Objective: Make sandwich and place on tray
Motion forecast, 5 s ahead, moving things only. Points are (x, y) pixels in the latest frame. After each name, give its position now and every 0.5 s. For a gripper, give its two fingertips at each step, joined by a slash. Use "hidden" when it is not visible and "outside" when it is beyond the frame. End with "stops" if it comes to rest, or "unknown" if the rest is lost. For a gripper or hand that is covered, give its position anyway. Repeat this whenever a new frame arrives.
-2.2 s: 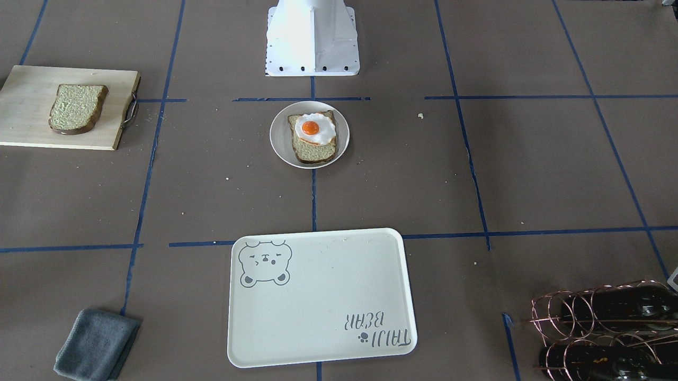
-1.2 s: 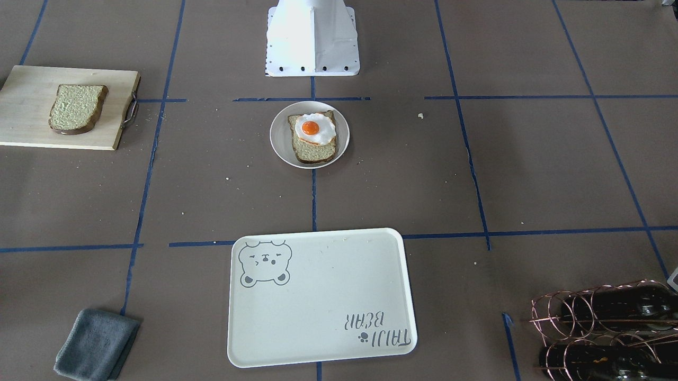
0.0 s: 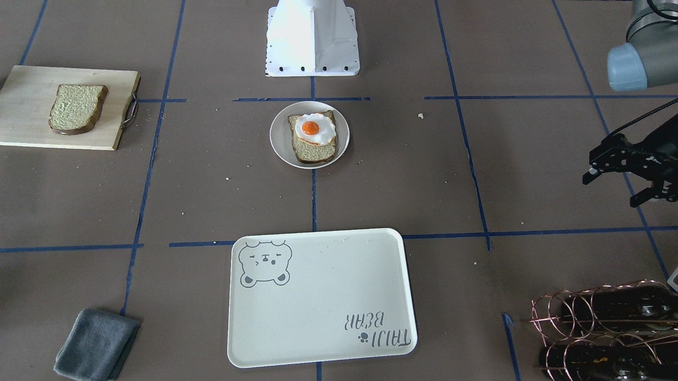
bread slice: (77, 108) (77, 108) (77, 108) (77, 108) (77, 108) (77, 108) (77, 108) (78, 108) (81, 109) (85, 109) (116, 113)
robot's left gripper: (615, 200)/(571, 180) (529, 193)/(491, 177) (495, 189)/(458, 175) stops
robot's right gripper: outside outside (2, 134)/outside (41, 115)/(9, 117) (56, 101)/(24, 104) (66, 101)/(34, 104) (70, 103)/(43, 106) (65, 106)/(50, 107) (61, 106)/(58, 106) (69, 105)/(66, 106) (98, 111)/(96, 111)

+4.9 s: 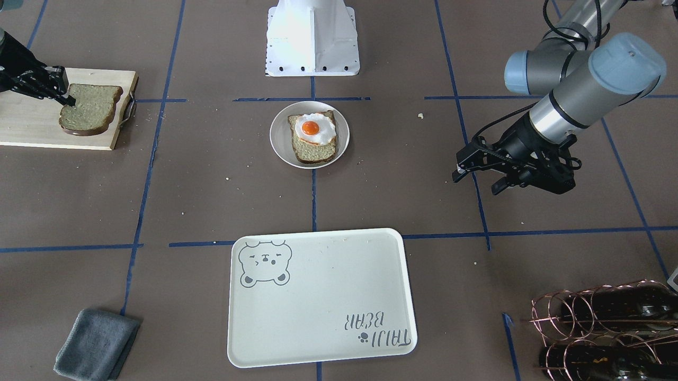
bread slice: (90, 109) (179, 122) (238, 128) (278, 128) (314, 129) (313, 131) (313, 133) (312, 133) (312, 133) (310, 132) (307, 131)
robot's left gripper: (490, 189)/(454, 177) (490, 189)/(454, 177) (492, 188)/(457, 177) (492, 188)/(457, 177) (492, 188)/(457, 176) (485, 185)/(450, 174) (423, 161)/(389, 153) (380, 142)/(350, 138) (361, 132)/(342, 130) (353, 131)/(339, 130) (344, 131)/(340, 131)
robot's right gripper: (83, 107)/(80, 108) (156, 121)/(154, 122) (255, 120)/(252, 121) (291, 122)/(288, 122) (298, 126)/(294, 126) (302, 126)/(276, 132) (268, 143)/(230, 145) (218, 155)/(175, 158) (184, 159)/(139, 164) (176, 160)/(130, 165) (170, 158)/(124, 163)

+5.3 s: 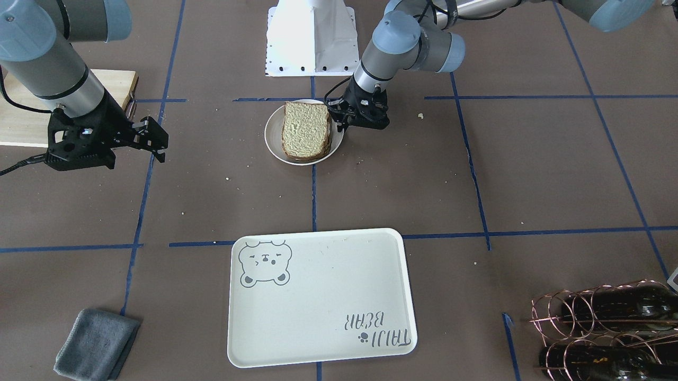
bread slice: (305, 130) (303, 138) (313, 187) (324, 241) (331, 289) (321, 297) (315, 302) stops
round white plate: (304, 132) (301, 139) (309, 188) (317, 242) (324, 289) stops
bread slice: (307, 134) (304, 142) (312, 190) (320, 241) (326, 287) (325, 291) stops
robot's left gripper: (339, 129)/(338, 129) (337, 134)/(336, 134) (350, 175)/(349, 175) (355, 230)/(354, 231) (350, 250)/(349, 251) (351, 250)/(347, 253) (401, 229)/(374, 241) (511, 227)/(469, 226) (671, 217)/(611, 207) outside/(675, 191) outside
robot's right gripper: (161, 159)/(115, 165) (123, 164)/(74, 172) (45, 164)/outside outside outside outside outside outside outside outside outside

